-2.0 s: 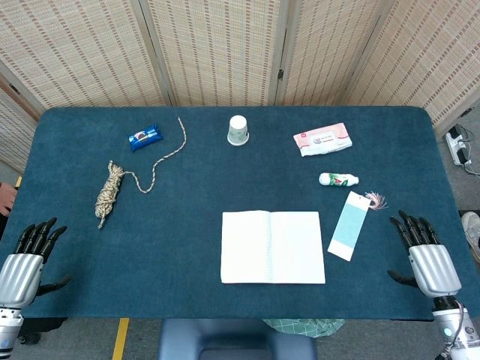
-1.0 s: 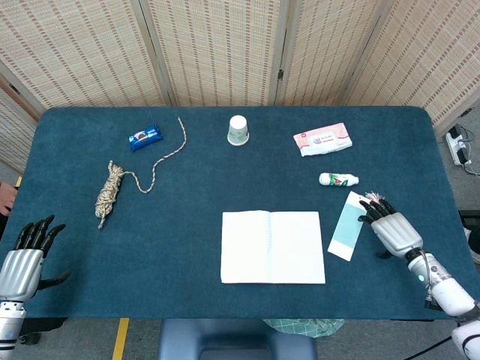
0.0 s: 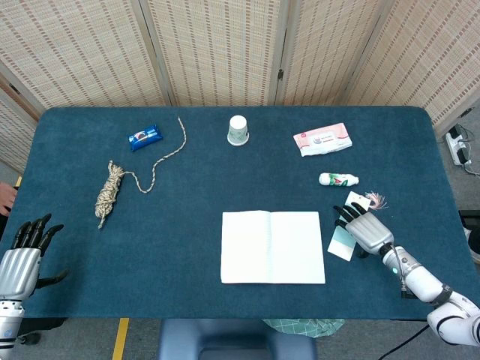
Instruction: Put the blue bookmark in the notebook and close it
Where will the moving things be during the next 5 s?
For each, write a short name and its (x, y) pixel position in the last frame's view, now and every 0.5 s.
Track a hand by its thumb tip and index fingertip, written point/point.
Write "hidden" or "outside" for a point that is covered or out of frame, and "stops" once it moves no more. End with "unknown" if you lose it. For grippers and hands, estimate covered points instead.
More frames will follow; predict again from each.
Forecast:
blue bookmark with pink tassel: (349, 226) (349, 226) (350, 226) (351, 227) (335, 225) (305, 233) (294, 245) (283, 245) stops
right robot hand: (357, 256)/(335, 223) (355, 257)/(333, 225) (353, 256)/(331, 225) (348, 249)/(330, 221) (333, 244)/(315, 218) (306, 253)/(284, 234) (297, 267)/(272, 252) (303, 272)/(273, 254) (306, 266)/(277, 246) (301, 233)/(285, 213) (289, 232)/(277, 217)

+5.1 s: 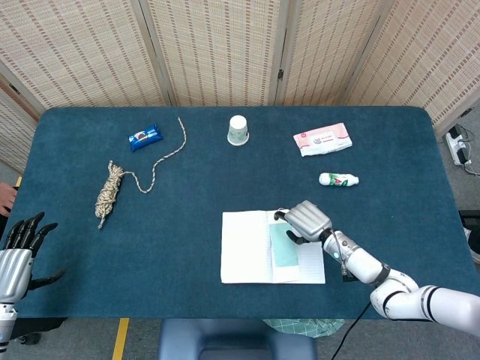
right robot hand: (287, 232)/(275, 218) (285, 233)/(274, 220) (284, 233)/(273, 219) (291, 234)/(280, 221) (297, 236)/(286, 223) (301, 255)/(289, 241) (305, 285)/(289, 270) (305, 306)/(284, 290) (305, 305)/(285, 289) (303, 301)/(284, 285) (301, 295)/(282, 273)

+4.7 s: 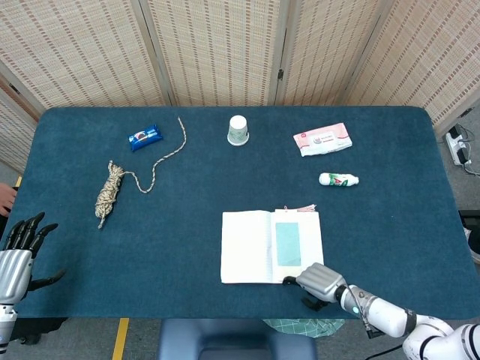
left robot hand: (65, 270)/(58, 224) (66, 270)/(59, 223) (82, 282)/(83, 238) (140, 302)/(149, 272) (179, 294)/(185, 273) (208, 297)/(217, 275) (221, 293)/(229, 273) (230, 287)/(237, 271) (232, 282)/(239, 265) (231, 275)/(241, 254) (237, 270)/(247, 248)
right robot hand: (302, 299)/(283, 283) (301, 292)/(281, 267) (362, 259)/(363, 205) (383, 262)/(391, 206) (381, 265)/(387, 210) (390, 260)/(401, 203) (401, 257)/(416, 199) (408, 255)/(426, 197) (411, 254)/(430, 196) (409, 256)/(428, 197) (408, 259)/(425, 200)

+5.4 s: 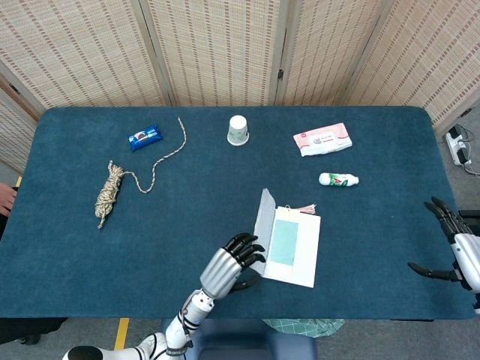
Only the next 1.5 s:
left robot hand: (259, 277)/(265, 261) (283, 308)/(294, 292) (271, 300)/(282, 279) (174, 235)/(179, 207)
right robot hand: (407, 263)/(425, 202) (417, 268)/(437, 204) (413, 274)/(428, 211) (395, 277)/(403, 218)

